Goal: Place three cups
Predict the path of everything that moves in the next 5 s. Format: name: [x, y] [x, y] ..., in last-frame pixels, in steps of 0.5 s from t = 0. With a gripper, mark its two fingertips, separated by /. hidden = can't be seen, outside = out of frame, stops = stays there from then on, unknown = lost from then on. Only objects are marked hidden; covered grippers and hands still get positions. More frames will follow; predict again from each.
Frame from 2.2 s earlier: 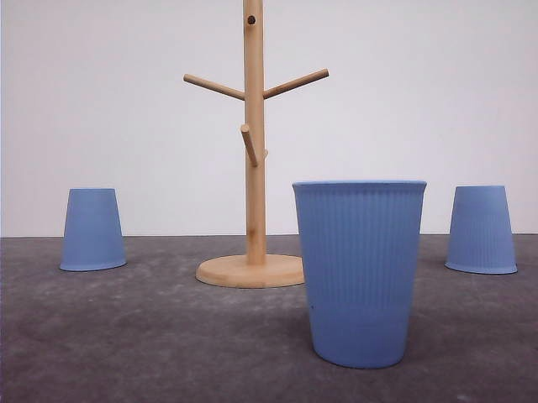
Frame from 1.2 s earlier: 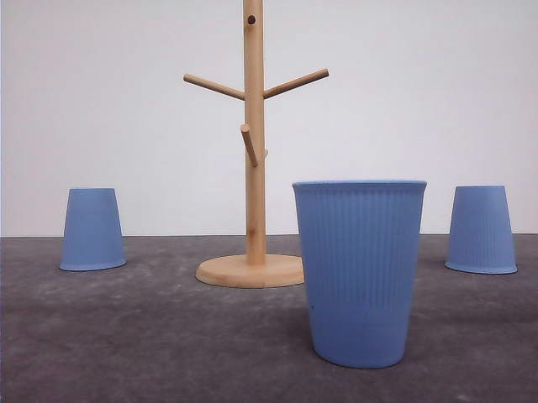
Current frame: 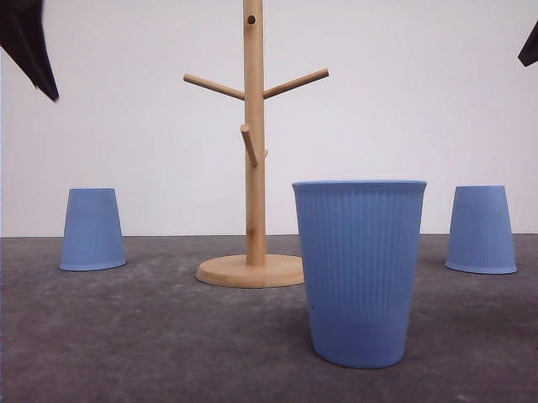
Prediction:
blue ribbed cup: [92, 230] [92, 230] [92, 230] [96, 228] [99, 208] [104, 151] [122, 101] [155, 80] [188, 89] [196, 94] [197, 97]
robot's left gripper: outside/[41, 106] [60, 153]/[104, 142] [74, 210]/[113, 203] [87, 206]/[106, 202] [86, 195]/[106, 190] [86, 124]/[102, 112] [98, 86]/[108, 69] [139, 74]/[147, 55] [168, 82]/[179, 64] [172, 89]/[190, 62] [168, 96]/[190, 65]

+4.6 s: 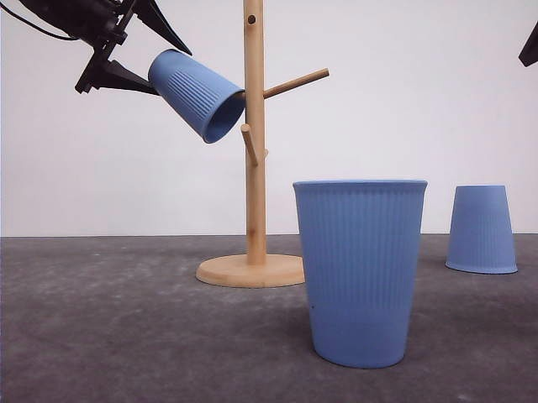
blue ribbed cup: [198, 95] [197, 98] [196, 103] [195, 106] stops
blue ribbed cup: [481, 231] [481, 231] [481, 231] [481, 231] [481, 231] [481, 231] [481, 231] [481, 231] [481, 231] [481, 231] [467, 160]
robot's left gripper: [171, 91]/[189, 64] [168, 96]/[190, 64] [162, 105]/[185, 75] [146, 112]/[174, 78] [85, 61]/[120, 34] [43, 63]/[82, 43] [9, 132]/[54, 110] stops
robot's right gripper: [524, 63]/outside [524, 63]/outside [524, 63]/outside [524, 63]/outside [524, 63]/outside [528, 65]/outside outside [489, 122]/outside [451, 186]/[499, 193] [460, 213]/[489, 217] [457, 151]/[486, 161]

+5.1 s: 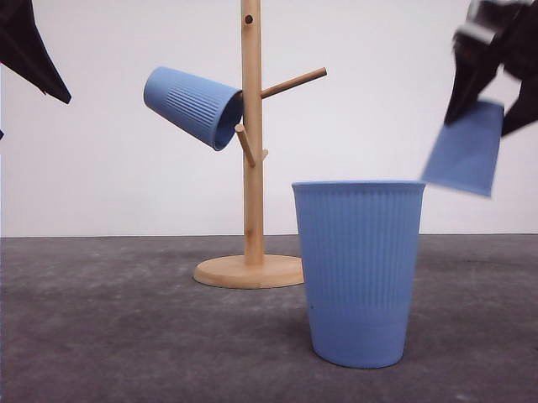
blue ribbed cup: [465, 149] [435, 79] [371, 76] [326, 84] [316, 98] [312, 101] stops
blue ribbed cup: [360, 269] [360, 269] [360, 269] [360, 269] [360, 269] [360, 269] [360, 269] [360, 269] [360, 269] [366, 232] [365, 182]
robot's left gripper: [9, 132]/[55, 109] [9, 133]/[54, 110] [9, 133]/[54, 110] [9, 133]/[54, 110] [9, 133]/[54, 110] [9, 133]/[54, 110] [9, 133]/[54, 110] [7, 134]/[53, 111] [8, 134]/[53, 111] [7, 134]/[54, 111] [72, 100]/[100, 49]
robot's right gripper: [453, 121]/[480, 134] [437, 45]/[454, 75] [378, 33]/[387, 66] [329, 56]/[339, 89] [327, 63]/[339, 101] [325, 62]/[341, 109] [359, 63]/[382, 109] [397, 100]/[448, 143] [388, 169]/[440, 191] [399, 242]/[399, 242] [396, 182]/[396, 182]

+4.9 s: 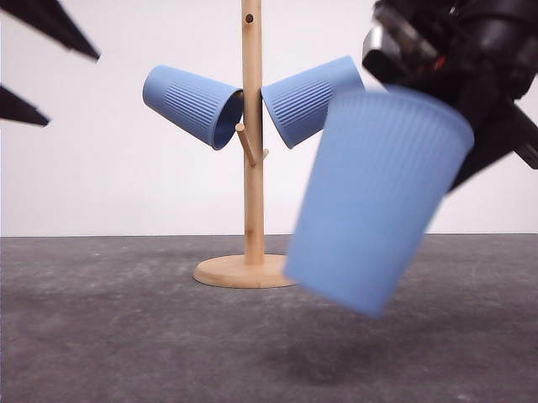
blue ribbed cup: [372, 195] [319, 99] [269, 10] [269, 6] [269, 2] [271, 0] [272, 20] [263, 48] [231, 77] [221, 113] [229, 146]
robot's left gripper: [54, 116]/[88, 73] [149, 78]/outside [237, 63]/outside [269, 67]/outside [268, 45]/outside [268, 35]/outside [267, 47]/outside [254, 96]/[272, 26] [234, 102]/[251, 55] [213, 124]/[229, 85] [238, 157]/[250, 121]
robot's right gripper: [410, 210]/[410, 210] [333, 72]/[333, 72] [315, 35]/[315, 35] [312, 28]/[312, 28] [317, 24]/[318, 24] outside/[326, 47] [355, 14]/[368, 53] [419, 49]/[434, 76] [442, 89]/[460, 108] [439, 88]/[456, 107] [438, 88]/[456, 106]

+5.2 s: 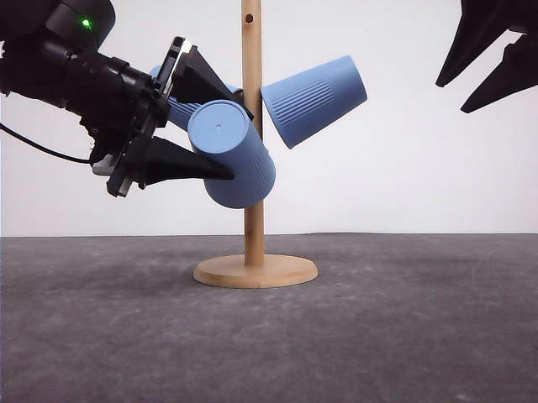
blue ribbed cup: [233, 154] [239, 157] [246, 160] [249, 162] [245, 163] stops
robot's left gripper: [236, 168]/[248, 134] [235, 172]/[247, 136] [233, 178]/[250, 126] [215, 148]/[239, 88] [64, 101]/[102, 83] outside/[15, 108] outside outside outside outside outside
robot's right gripper: [438, 88]/[456, 106] [438, 88]/[456, 106] [438, 88]/[456, 106] [442, 89]/[460, 108] [458, 102]/[478, 116] [504, 121]/[525, 128] outside [533, 127]/[534, 127] stops

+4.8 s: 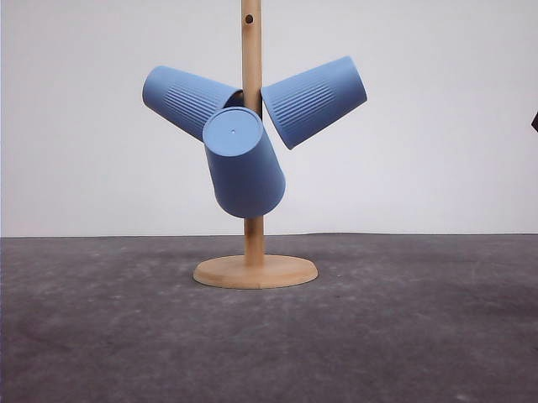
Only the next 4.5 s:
robot's right gripper: [533, 127]/[534, 127] [533, 127]/[534, 127] outside outside outside stops

